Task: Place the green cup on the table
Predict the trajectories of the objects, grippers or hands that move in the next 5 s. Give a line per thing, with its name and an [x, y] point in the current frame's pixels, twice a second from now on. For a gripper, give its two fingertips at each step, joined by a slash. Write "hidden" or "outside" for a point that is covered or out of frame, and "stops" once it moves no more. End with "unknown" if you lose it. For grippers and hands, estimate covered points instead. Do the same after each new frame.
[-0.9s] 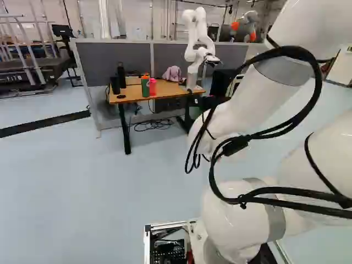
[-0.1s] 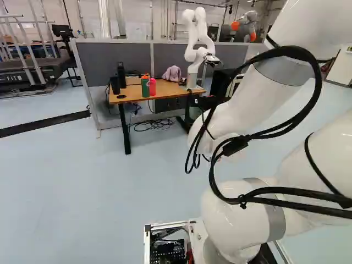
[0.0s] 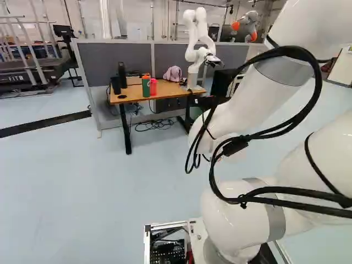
pale green cup: [197, 113] [197, 113] [197, 113] [197, 112] [195, 108] [192, 104] [190, 101] hidden hidden hidden hidden
black robot gripper: [189, 119]/[205, 117] [189, 119]/[205, 117] [189, 119]/[205, 117] [188, 118]/[204, 116] [187, 114]/[202, 112] [185, 107]/[199, 105] [183, 102]/[196, 100] [181, 101]/[194, 100] [180, 101]/[191, 99] [179, 102]/[190, 101] [178, 105]/[189, 103]

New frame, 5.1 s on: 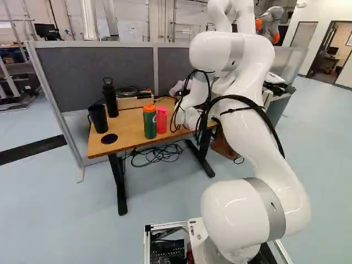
black robot gripper: [178, 105]/[189, 103] [176, 105]/[190, 103] [175, 105]/[192, 103] [175, 105]/[193, 103] [175, 107]/[194, 105] [175, 108]/[195, 106] [176, 108]/[196, 106] [177, 108]/[198, 106] [178, 110]/[201, 108] [180, 114]/[204, 111] [182, 118]/[207, 115]

